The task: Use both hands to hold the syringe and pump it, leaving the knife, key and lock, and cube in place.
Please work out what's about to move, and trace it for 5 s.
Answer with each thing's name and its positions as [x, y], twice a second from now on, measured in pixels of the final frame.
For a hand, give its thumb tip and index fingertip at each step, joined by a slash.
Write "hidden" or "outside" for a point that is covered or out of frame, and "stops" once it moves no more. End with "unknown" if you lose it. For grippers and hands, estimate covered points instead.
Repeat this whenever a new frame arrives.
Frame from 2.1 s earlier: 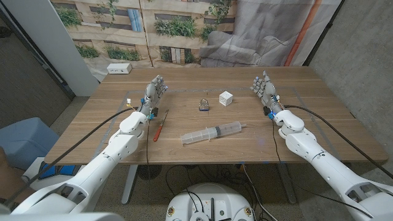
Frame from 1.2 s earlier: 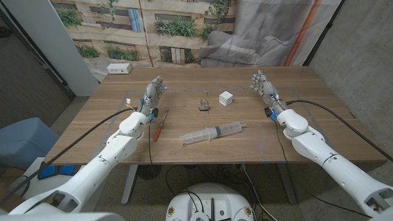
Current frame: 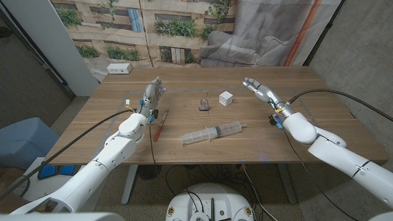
left robot hand: [155, 83]/[159, 77] [153, 83]/[157, 78] [151, 84]/[155, 78] [149, 84]/[153, 77] [149, 84]/[153, 77] [148, 84]/[154, 77] [148, 85]/[154, 78] [149, 86]/[154, 79] [148, 88]/[154, 81] stops
right robot hand: [244, 83]/[246, 79] [236, 93]/[239, 83] [231, 104]/[234, 90] [228, 116]/[229, 96] [227, 124]/[225, 104] [226, 131]/[223, 110] [225, 137]/[221, 115] [226, 140]/[220, 118] [227, 140]/[220, 121] stops

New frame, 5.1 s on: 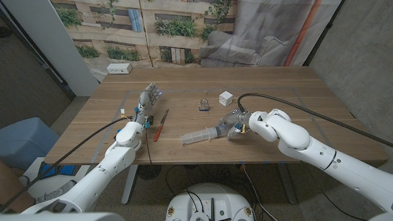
large clear plastic syringe: [212, 133] [212, 133] [213, 133] [213, 133] [213, 133] [214, 126] [217, 116] [221, 106] [223, 101] [225, 94] [227, 88]
left robot hand: [147, 90]/[152, 83] [146, 92]/[152, 84] [146, 92]/[152, 85] [146, 92]/[152, 86] [147, 91]/[153, 85] [149, 87]/[155, 81] [150, 84]/[157, 78] [152, 81]/[158, 74] [153, 74]/[160, 69] [157, 70]/[164, 65] [161, 65]/[170, 60]
right robot hand: [228, 138]/[219, 124] [227, 137]/[219, 124] [227, 136]/[220, 124] [229, 136]/[221, 124] [229, 136]/[222, 123] [228, 132]/[223, 118] [231, 125]/[226, 110] [233, 117]/[229, 101] [235, 110]/[233, 96] [236, 105]/[236, 92] [239, 102]/[238, 90]

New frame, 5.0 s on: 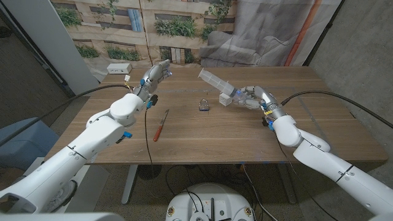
large clear plastic syringe: [227, 88] [228, 85] [228, 83] [227, 81] [227, 81] [228, 80] [229, 80] stops
left robot hand: [161, 65]/[170, 60] [169, 59]/[178, 54] [177, 53]/[187, 48] [186, 51]/[195, 46] [194, 53]/[202, 48] [200, 54]/[208, 49] [204, 55]/[211, 49] [207, 54]/[213, 48] [210, 53]/[215, 47] [212, 54]/[216, 48] [213, 55]/[218, 49]
right robot hand: [239, 102]/[238, 90] [240, 101]/[238, 89] [240, 99]/[238, 87] [239, 98]/[237, 86] [238, 97]/[236, 86] [238, 97]/[236, 85] [236, 95]/[236, 84] [234, 94]/[236, 83] [233, 93]/[236, 82] stops

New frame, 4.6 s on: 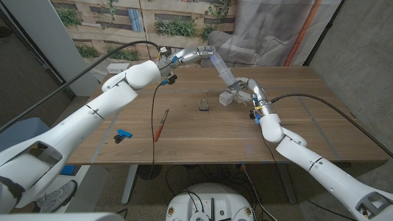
large clear plastic syringe: [230, 77] [230, 77] [232, 78] [233, 78] [234, 79] [235, 79] stops
left robot hand: [212, 54]/[217, 48] [214, 55]/[218, 50] [215, 56]/[220, 51] [217, 57]/[221, 53] [218, 58]/[222, 54] [219, 59]/[224, 56] [221, 61]/[226, 58] [223, 62]/[228, 60] [224, 63]/[229, 61] stops
right robot hand: [232, 92]/[235, 80] [232, 91]/[236, 80] [233, 91]/[237, 80] [234, 91]/[238, 80] [235, 91]/[239, 79] [236, 89]/[240, 77] [237, 88]/[241, 76] stops

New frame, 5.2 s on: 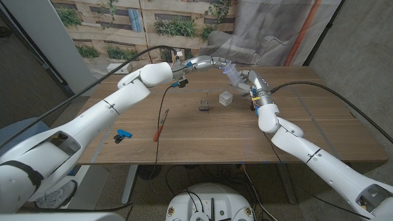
large clear plastic syringe: [237, 79] [237, 79] [237, 80] [237, 81] [236, 84] [233, 89] [230, 94] [228, 100] [227, 105] [226, 108] [226, 112]
left robot hand: [225, 64]/[231, 61] [223, 61]/[227, 56] [217, 56]/[220, 49] [207, 50]/[210, 44] [194, 49]/[196, 46] [178, 53]/[182, 50] [169, 63]/[174, 59] [161, 73]/[166, 69] [156, 79]/[160, 74] [155, 82]/[159, 77] [154, 85]/[158, 80]
right robot hand: [234, 85]/[239, 74] [233, 85]/[239, 74] [233, 86]/[239, 75] [234, 87]/[240, 76] [233, 91]/[238, 78] [231, 97]/[235, 82] [228, 102]/[231, 87] [227, 107]/[228, 92] [226, 113]/[226, 97] [226, 116]/[225, 101] [226, 120]/[225, 104]

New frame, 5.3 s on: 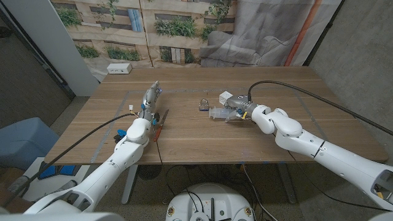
right robot hand: [226, 122]/[224, 106] [226, 123]/[224, 107] [225, 123]/[223, 108] [225, 123]/[222, 108] [224, 123]/[221, 108] [223, 121]/[220, 105] [223, 114]/[221, 99] [223, 105]/[223, 93] [226, 96]/[230, 87] [237, 89]/[239, 81] [247, 82]/[248, 76]

